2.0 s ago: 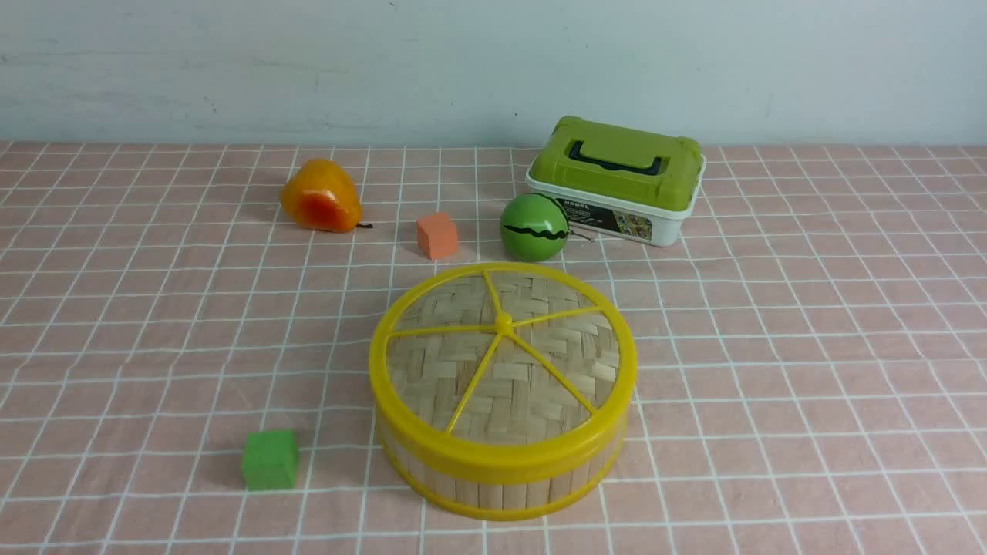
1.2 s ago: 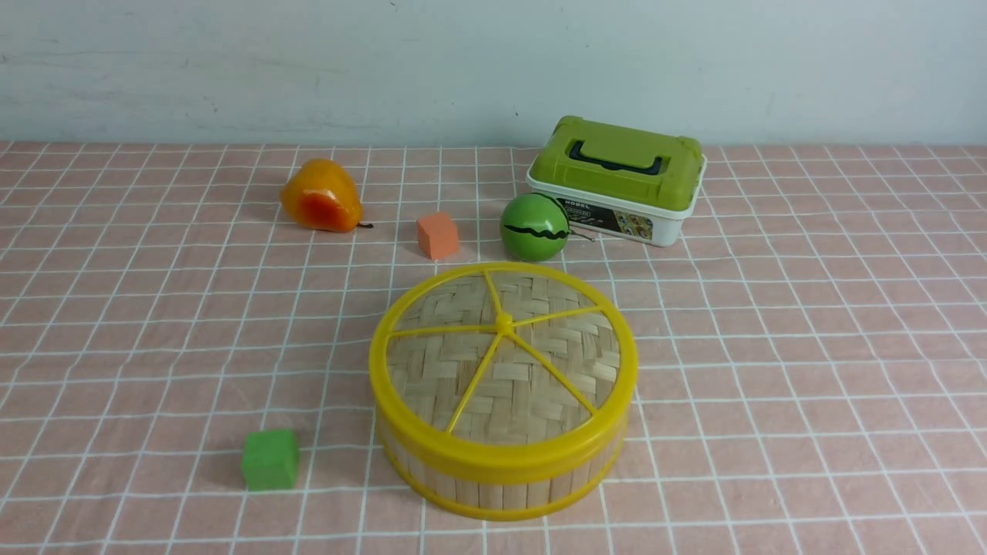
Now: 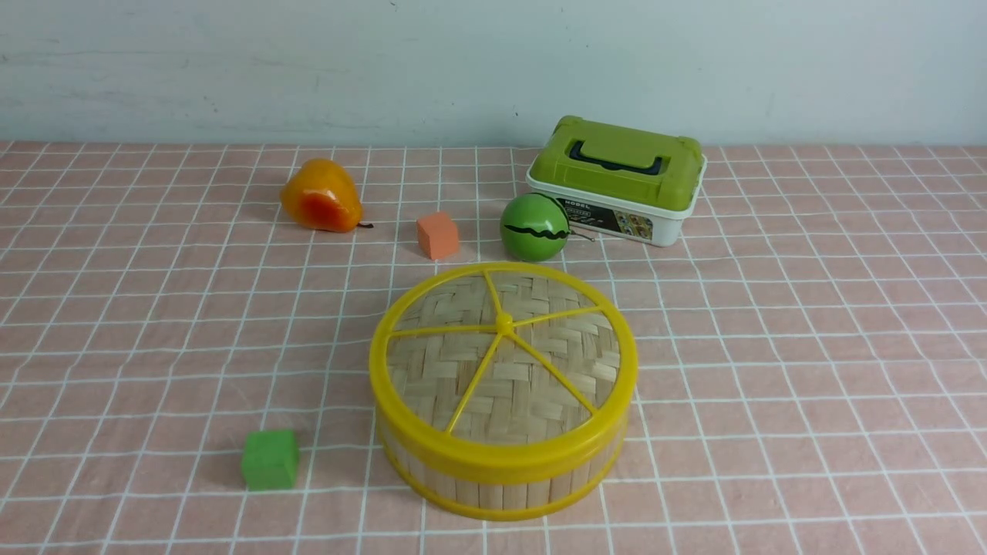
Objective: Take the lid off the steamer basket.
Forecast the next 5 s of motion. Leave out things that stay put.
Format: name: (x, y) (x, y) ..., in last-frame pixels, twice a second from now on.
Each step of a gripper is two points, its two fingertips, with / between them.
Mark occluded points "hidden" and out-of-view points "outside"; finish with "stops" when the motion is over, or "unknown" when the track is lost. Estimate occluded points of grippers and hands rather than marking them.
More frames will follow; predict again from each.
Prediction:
woven steamer lid with yellow rim: (503, 367) (503, 367) (503, 367) (503, 367) (503, 367) (503, 367) (503, 367) (503, 367) (538, 296) (825, 248) (824, 385)
robot's right gripper: outside outside outside outside (924, 324)/(925, 323) (679, 262)/(688, 252) (506, 301)/(549, 270) (488, 330)/(514, 313) (529, 257)/(538, 251) (805, 179)/(817, 173) (828, 343)/(839, 341)

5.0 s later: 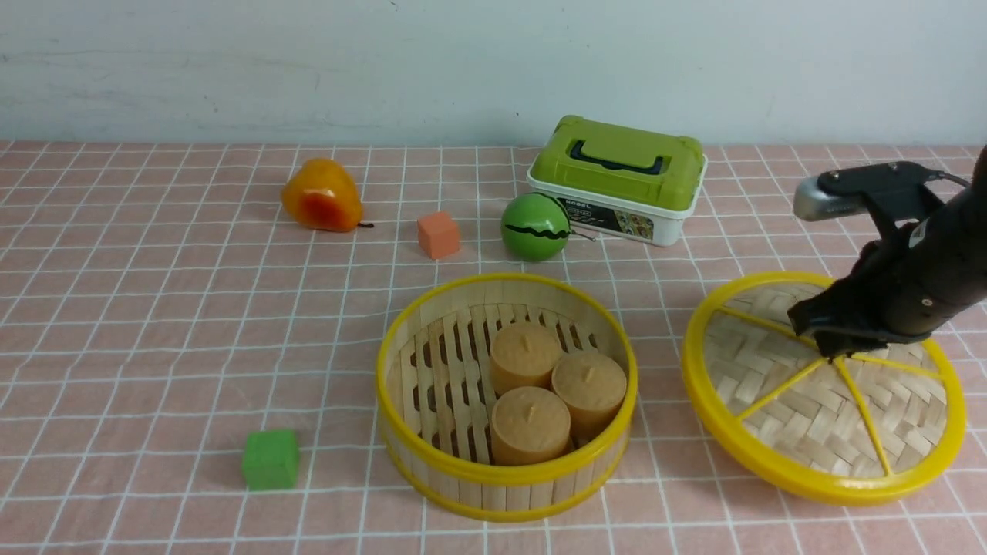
woven steamer lid with yellow rim: (824, 385) (816, 396) (809, 406) (802, 416) stops
robot's right gripper: (828, 343)/(839, 341) (793, 377)/(823, 372) (890, 213)/(913, 209) outside outside outside outside outside outside stops

